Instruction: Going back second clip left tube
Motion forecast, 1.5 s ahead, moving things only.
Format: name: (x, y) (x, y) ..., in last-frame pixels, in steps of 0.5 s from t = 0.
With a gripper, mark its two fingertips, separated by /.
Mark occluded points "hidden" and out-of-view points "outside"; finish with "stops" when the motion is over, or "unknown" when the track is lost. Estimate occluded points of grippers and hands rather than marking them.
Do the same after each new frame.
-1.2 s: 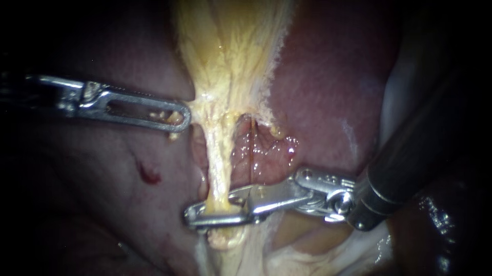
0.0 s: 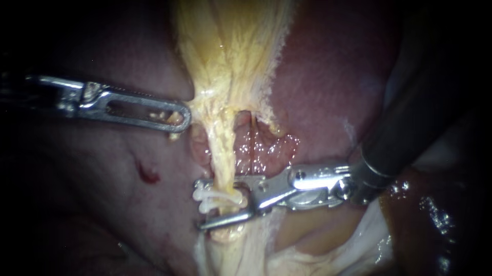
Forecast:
left gripper: (190, 118)/(188, 113) (190, 118)/(188, 113) (190, 118)/(188, 113) (200, 120)/(198, 116)
right gripper: (195, 184)/(198, 227) (229, 166)/(232, 211) (276, 145)/(280, 194) (297, 135)/(300, 186)

